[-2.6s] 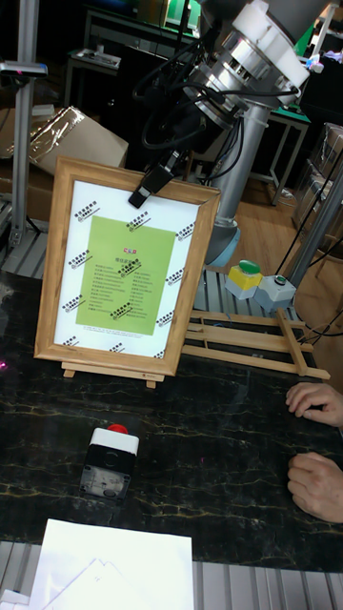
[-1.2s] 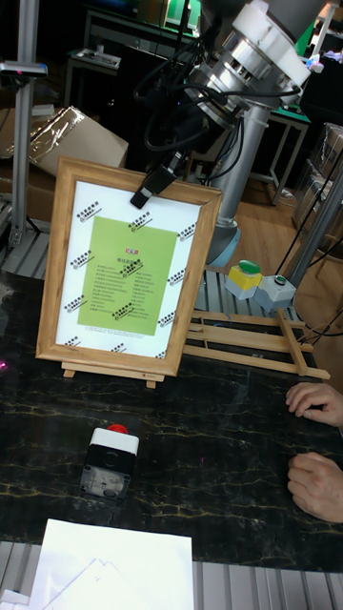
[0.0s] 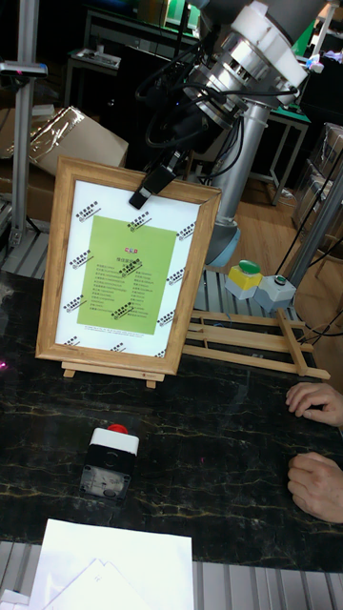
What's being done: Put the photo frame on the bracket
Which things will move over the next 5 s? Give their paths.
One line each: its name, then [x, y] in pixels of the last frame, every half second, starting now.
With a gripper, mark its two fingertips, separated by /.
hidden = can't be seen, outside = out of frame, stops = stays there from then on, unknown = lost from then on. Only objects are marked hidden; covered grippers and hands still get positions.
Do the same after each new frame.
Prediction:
black two-finger gripper: [135, 206]/[134, 202] [135, 206]/[134, 202] [135, 207]/[134, 202] [135, 207]/[134, 203] [134, 208]/[133, 203] [134, 208]/[133, 204] [135, 211]/[132, 202] [137, 215]/[131, 198] [139, 216]/[131, 195] [140, 212]/[132, 191] [140, 205]/[132, 185]

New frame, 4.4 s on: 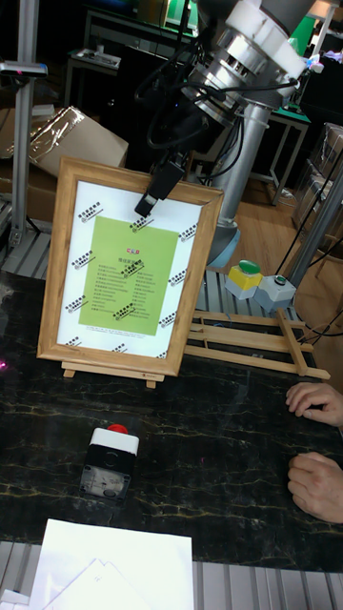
black two-finger gripper: [140, 214]/[132, 192] [140, 207]/[132, 186] [140, 200]/[132, 181] [140, 197]/[133, 179] [142, 196]/[135, 178] [144, 197]/[136, 178] [146, 197]/[138, 179] [146, 194]/[138, 176] [144, 185]/[138, 168] [143, 178]/[137, 161] [138, 161]/[133, 147]

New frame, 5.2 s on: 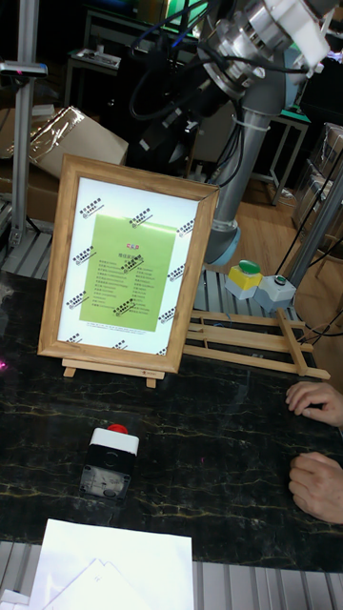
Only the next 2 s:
black two-finger gripper: [136, 154]/[132, 142] [155, 182]/[154, 174] [180, 218]/[181, 214] [209, 244]/[213, 244] [238, 252]/[243, 254]

